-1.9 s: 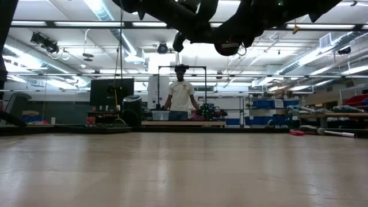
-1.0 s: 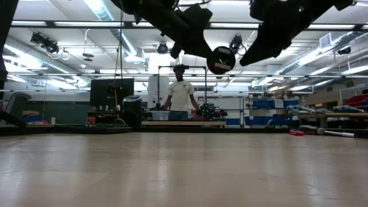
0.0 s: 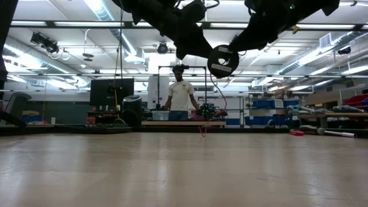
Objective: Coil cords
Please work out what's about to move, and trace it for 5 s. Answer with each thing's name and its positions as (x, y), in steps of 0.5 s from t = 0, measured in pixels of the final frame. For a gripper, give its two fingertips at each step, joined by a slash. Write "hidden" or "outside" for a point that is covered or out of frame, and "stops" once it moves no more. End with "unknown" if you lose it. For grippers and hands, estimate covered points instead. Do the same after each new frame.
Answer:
black wire spool: (223, 61) (224, 58) (228, 52) (229, 37) (229, 27) (228, 27) (229, 24) (231, 16) (233, 11) (232, 12) (225, 27)
thin red cord: (216, 106) (212, 102) (215, 97) (215, 85) (214, 74) (213, 72) (215, 69) (216, 64) (217, 62) (218, 60) (229, 62)
robot's left gripper: (217, 57)/(217, 57) (221, 50)/(221, 50) (209, 42)/(212, 35) (210, 20)/(210, 13) (221, 23)/(223, 16) (221, 24)/(221, 24) (217, 28)/(217, 28) (223, 16)/(223, 16) (225, 8)/(225, 8) (226, 7)/(226, 7) (221, 17)/(221, 17)
robot's right gripper: (229, 48)/(229, 50) (228, 49)/(228, 49) (232, 43)/(232, 43) (235, 24)/(235, 24) (239, 19)/(239, 19) (236, 13)/(236, 14) (239, 30)/(238, 33) (228, 49)/(228, 51) (225, 52)/(225, 53) (218, 41)/(218, 42) (226, 53)/(226, 53)

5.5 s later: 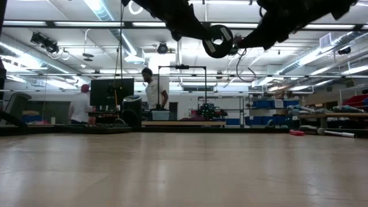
black wire spool: (218, 41) (222, 29) (226, 18) (230, 13) (241, 8) (240, 2) (237, 0) hidden hidden hidden hidden
thin red cord: (241, 64) (238, 44) (236, 26) (237, 21) (244, 17) (242, 16) (238, 16) (238, 9) (236, 6) (235, 3) hidden
robot's left gripper: (210, 38)/(210, 38) (209, 29)/(209, 29) (213, 19)/(213, 19) (215, 11)/(215, 11) (225, 9)/(225, 9) (229, 1)/(229, 1) outside outside outside outside outside
robot's right gripper: (239, 45)/(239, 45) (234, 19)/(234, 19) (217, 16)/(216, 15) (214, 10)/(212, 11) (213, 17)/(211, 18) (222, 10)/(219, 12) (222, 2)/(219, 5) outside/(219, 3) (226, 13)/(224, 16) (223, 21)/(221, 24) (244, 39)/(241, 42)

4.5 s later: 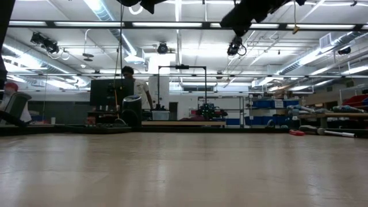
thin red cord: (235, 3) hidden (236, 7) (238, 16) (237, 17) (238, 17) (238, 17) (238, 17) (235, 16) (230, 15) (230, 14)
robot's right gripper: (223, 21)/(221, 24) (244, 39)/(241, 42) (254, 25)/(254, 26) outside outside outside outside outside outside outside (236, 15)/(235, 16)

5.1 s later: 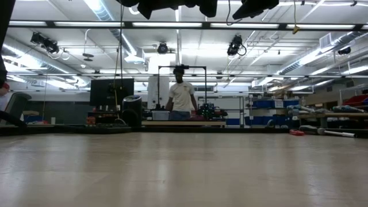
robot's right gripper: (236, 15)/(234, 17) (240, 15)/(235, 16) (240, 8)/(238, 6) outside outside outside outside outside outside outside outside

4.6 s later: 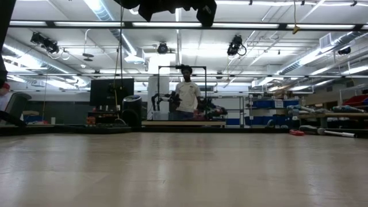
thin red cord: hidden hidden hidden hidden (234, 10) (232, 11) (231, 8) (232, 2) (232, 2) hidden (239, 5)
robot's right gripper: outside outside outside (239, 5)/(236, 7) outside/(244, 2) (239, 12)/(236, 11) (237, 7)/(235, 5) (228, 12)/(227, 10) (231, 18)/(231, 17) (256, 4)/(256, 4) outside

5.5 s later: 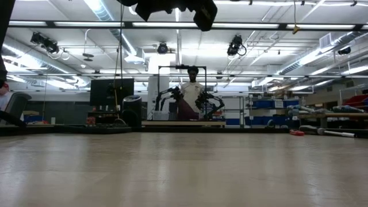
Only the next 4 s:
black wire spool: (235, 0) hidden hidden hidden (241, 32) (240, 54) (241, 60) (244, 66) (245, 64)
thin red cord: hidden hidden hidden hidden (235, 57) (227, 74) (224, 88) (223, 93) (217, 87)
robot's left gripper: outside outside outside outside outside (224, 62)/(224, 62) (229, 59)/(229, 59) (228, 62)/(228, 62) (220, 56)/(217, 48)
robot's right gripper: outside outside outside outside outside (254, 32)/(253, 33) (243, 42)/(242, 48) (239, 58)/(239, 59) (243, 55)/(243, 55)

